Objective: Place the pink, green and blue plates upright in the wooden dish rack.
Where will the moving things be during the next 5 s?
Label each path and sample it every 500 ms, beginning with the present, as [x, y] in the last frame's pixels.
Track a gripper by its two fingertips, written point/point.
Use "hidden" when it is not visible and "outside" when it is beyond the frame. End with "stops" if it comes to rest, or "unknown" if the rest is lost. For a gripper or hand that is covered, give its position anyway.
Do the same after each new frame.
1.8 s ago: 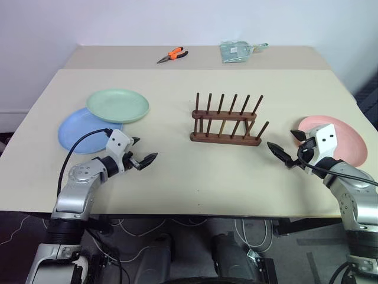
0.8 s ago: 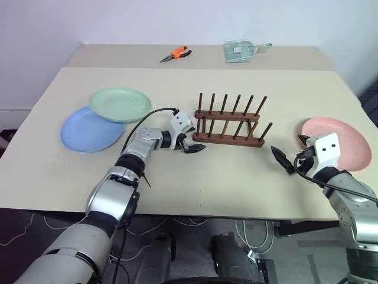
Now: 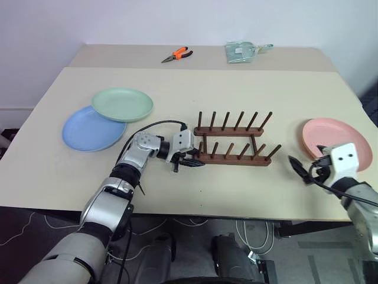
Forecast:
wooden dish rack: [233, 143] [227, 141] [229, 130] [233, 126] stops
pink plate: [336, 144] [329, 140] [329, 145] [334, 149] [341, 146] [330, 90] [299, 68] [278, 92] [272, 107] [273, 108] [275, 108]
green plate: [121, 105] [116, 107] [121, 108] [123, 109] [123, 109] [124, 107] [122, 106] [121, 106] [120, 106] [122, 104] [132, 85]
left gripper: [200, 153]/[206, 164] [183, 162]/[185, 176] [195, 144]/[200, 158] [198, 144]/[204, 154] [211, 143]/[216, 156] [192, 122]/[198, 133] [178, 119]/[185, 129] [176, 126]/[187, 140] [135, 102]/[155, 112] [104, 93]/[115, 97] [111, 88]/[114, 93]
right gripper: [288, 156]/[317, 146] [285, 173]/[288, 170] [260, 157]/[265, 154] [269, 163]/[281, 155] [305, 154]/[312, 150] [313, 97]/[319, 96] [297, 67]/[303, 68] [289, 75]/[300, 75] [278, 70]/[305, 57] [242, 81]/[272, 53] [220, 105]/[243, 73]

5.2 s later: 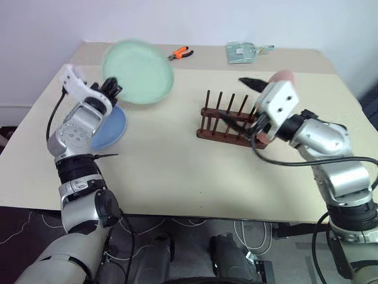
pink plate: [275, 107] [273, 106] [270, 105] [270, 105] [270, 105] [270, 108] [276, 111] [283, 113] stops
green plate: [138, 72] [191, 61] [228, 59] [247, 67] [243, 81] [239, 101] [248, 109] [254, 110] stops
blue plate: [94, 127] [92, 127] [90, 128] [90, 128] [90, 128] [90, 128] [92, 127] [92, 127] [127, 107] [162, 88] [178, 76]
left gripper: [112, 78]/[117, 83] [107, 44]/[121, 46] [73, 19]/[103, 15] [143, 90]/[164, 101] [173, 117]/[190, 134] [172, 122]/[190, 140] [123, 106]/[146, 112] [71, 126]/[73, 133] [101, 102]/[103, 108] [131, 78]/[132, 84] [135, 67]/[154, 64]
right gripper: [217, 112]/[238, 79] [210, 109]/[223, 88] [218, 92]/[227, 88] [235, 75]/[245, 77] [233, 83]/[243, 84] [223, 78]/[250, 73] [212, 74]/[244, 51] [187, 98]/[208, 64] [183, 107]/[195, 82] [180, 116]/[182, 100] [175, 119]/[172, 111]

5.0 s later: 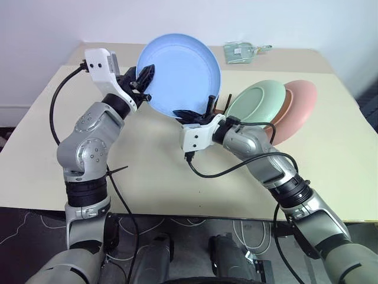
pink plate: [283, 113] [283, 113] [278, 111] [274, 110] [274, 110] [274, 110] [277, 111] [280, 112] stops
green plate: [254, 110] [254, 110] [249, 109] [246, 109] [246, 109] [246, 109] [248, 109] [251, 109] [250, 109] [245, 105] [237, 102]
blue plate: [178, 76] [212, 32] [217, 70] [213, 72] [211, 72] [210, 93] [209, 95] stops
left gripper: [135, 67]/[154, 64] [76, 88]/[105, 89] [138, 118]/[154, 127] [149, 127]/[163, 137] [152, 130]/[165, 141] [154, 131]/[167, 142] [159, 133]/[172, 145] [164, 135]/[176, 147] [177, 141]/[187, 155] stops
right gripper: [175, 119]/[172, 111] [193, 44]/[207, 47] [209, 61]/[221, 64] [207, 59]/[218, 62] [210, 56]/[218, 60] [208, 75]/[215, 78] [225, 102]/[231, 102] [248, 136]/[252, 133] [255, 143]/[258, 140] [249, 121]/[252, 117] [276, 100]/[279, 97]

